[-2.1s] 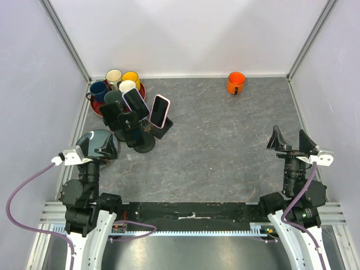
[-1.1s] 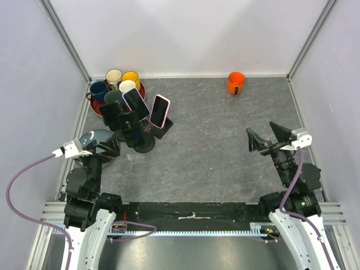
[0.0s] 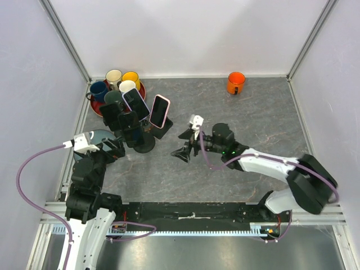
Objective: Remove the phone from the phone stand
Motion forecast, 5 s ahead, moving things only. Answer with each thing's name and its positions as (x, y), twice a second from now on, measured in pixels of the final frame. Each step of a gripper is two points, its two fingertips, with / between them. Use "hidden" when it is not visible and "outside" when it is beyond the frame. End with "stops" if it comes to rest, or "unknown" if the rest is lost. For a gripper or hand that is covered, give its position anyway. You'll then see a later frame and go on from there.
black phone: (131, 129) (131, 129) (131, 129) (131, 129) (131, 129) (131, 129) (131, 129) (131, 129) (131, 129) (136, 132) (153, 138)
black round-base phone stand: (142, 138) (142, 138) (142, 138) (142, 138) (142, 138) (142, 138) (142, 138) (142, 138) (142, 138) (147, 141) (163, 149)
robot's left gripper: (102, 142)/(120, 136) (104, 142)/(122, 137) (104, 142)/(123, 137) (107, 137)/(126, 131) (111, 132)/(130, 125) (116, 124)/(136, 119) (118, 123)/(138, 118) (118, 124)/(138, 118) (120, 125)/(139, 120) (122, 125)/(139, 121) (125, 131)/(143, 130)
robot's right gripper: (172, 153)/(179, 137) (151, 145)/(155, 130) (139, 139)/(142, 123) (152, 145)/(159, 129) (166, 145)/(176, 128) (168, 146)/(178, 130) (169, 149)/(179, 132) stops

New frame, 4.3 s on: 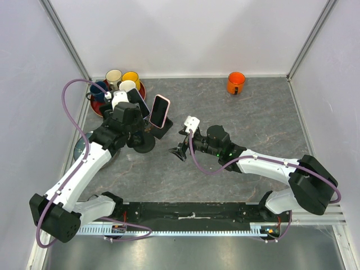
black phone: (131, 129) (148, 136) (165, 143) (182, 145) (190, 139) (190, 139) (192, 138) (193, 139) stops
black round-base phone stand: (142, 138) (158, 146) (174, 154) (190, 156) (196, 148) (196, 149) (197, 149) (198, 151) stops
robot's left gripper: (122, 125)/(139, 121) (122, 128)/(140, 126) (143, 134)/(159, 138) (180, 132)/(194, 142) (189, 126)/(201, 138) (190, 126)/(202, 137) (191, 126)/(204, 137) (194, 127)/(206, 139) (194, 128)/(206, 140) (196, 129)/(206, 142) (195, 130)/(204, 145)
robot's right gripper: (169, 150)/(178, 133) (169, 149)/(179, 133) (181, 146)/(193, 131) (203, 150)/(219, 139) (197, 159)/(211, 148) (193, 158)/(206, 148) (192, 151)/(204, 142) (193, 149)/(205, 135) (193, 149)/(200, 137) (195, 144)/(199, 138) (194, 145)/(197, 139)

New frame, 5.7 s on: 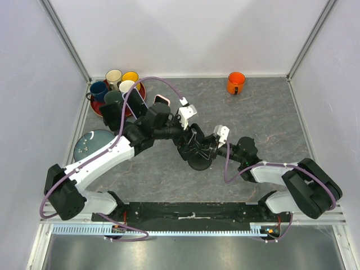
black phone: (191, 142) (192, 134) (193, 129) (195, 130) (195, 131) (191, 132) (186, 134) (174, 140) (163, 151) (169, 154) (181, 151)
black round-base phone stand: (199, 153) (200, 150) (202, 148) (202, 148) (202, 148) (202, 148) (201, 148) (205, 144) (229, 122) (254, 102) (254, 100)
robot's left gripper: (193, 132)/(200, 146) (189, 134)/(204, 146) (189, 129)/(207, 137) (192, 126)/(208, 132) (197, 129)/(198, 129) (193, 130)/(193, 130) (189, 131)/(190, 132) (173, 137)/(174, 137) (165, 144)/(166, 145) (170, 147)/(170, 148) (182, 145)/(182, 145)
robot's right gripper: (193, 147)/(195, 140) (196, 142)/(199, 136) (197, 139)/(201, 135) (197, 140)/(201, 135) (197, 139)/(201, 135) (195, 139)/(199, 135) (194, 140)/(198, 135) (198, 137)/(203, 133) (228, 109)/(233, 107) (258, 88)/(264, 89) (252, 89)/(268, 88)

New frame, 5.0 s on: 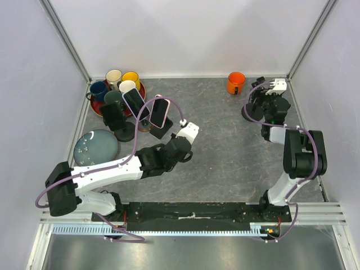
black phone: (182, 150) (207, 141) (222, 139) (231, 141) (232, 146) (224, 147) (215, 148) stops
robot's left gripper: (182, 144)/(183, 145) (201, 139)/(202, 139) (213, 136)/(213, 136) (214, 137)/(219, 142) (216, 144)/(222, 151) (216, 146)/(227, 156) (172, 114)/(190, 118) (115, 119)/(136, 116) (100, 121)/(121, 115) (103, 120)/(122, 114) (104, 120)/(124, 115)
robot's right gripper: (252, 88)/(268, 88) (263, 97)/(281, 103) (252, 107)/(269, 114) (260, 106)/(279, 114) (260, 107)/(279, 114) (254, 108)/(272, 113) (237, 110)/(254, 112) (204, 122)/(218, 120) (170, 109)/(184, 105) (159, 107)/(170, 104) (161, 107)/(162, 107)

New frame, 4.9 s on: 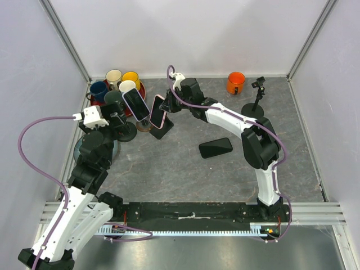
pink-cased phone: (159, 111) (161, 108) (171, 104) (202, 106) (212, 123) (206, 128) (208, 129) (210, 132) stops
robot's left gripper: (104, 120)/(124, 115) (104, 120)/(124, 115) (104, 120)/(124, 115) (104, 120)/(124, 115) (105, 120)/(124, 115) (105, 120)/(125, 115) (106, 119)/(125, 115) (106, 119)/(126, 115) (108, 119)/(127, 115) (111, 119)/(130, 115) (125, 96)/(146, 93)
robot's right gripper: (161, 108)/(163, 107) (161, 106)/(162, 106) (171, 100)/(172, 100) (211, 103)/(213, 103) (215, 120)/(216, 121) (212, 126)/(213, 126) (214, 126)/(215, 127) (215, 131)/(222, 134) (219, 131)/(234, 136) (209, 122)/(226, 121) (212, 127)/(229, 124)

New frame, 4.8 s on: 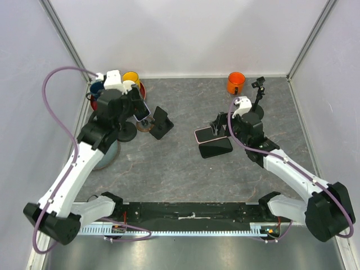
black phone: hidden hidden hidden (112, 116) (112, 116) (112, 116) (114, 119) (127, 132) (157, 143) (167, 141) (169, 141)
black round-base phone stand: (123, 128) (123, 128) (123, 128) (123, 128) (123, 128) (123, 128) (125, 130) (140, 144) (169, 155) (178, 155) (179, 156)
robot's left gripper: (122, 101)/(142, 98) (115, 97)/(135, 92) (97, 112)/(116, 104) (100, 114)/(119, 106) (100, 113)/(119, 106) (103, 113)/(120, 109) (103, 116)/(121, 112) (116, 125)/(133, 125) (157, 134)/(170, 143) (171, 131)/(180, 144) (175, 133)/(182, 147)
robot's right gripper: (211, 123)/(228, 120) (210, 132)/(226, 128) (206, 134)/(222, 129) (206, 133)/(222, 128) (206, 133)/(222, 128) (206, 133)/(222, 129) (206, 133)/(222, 129) (202, 137)/(216, 130) (190, 152)/(199, 138) (182, 162)/(190, 147) (178, 164)/(185, 152)

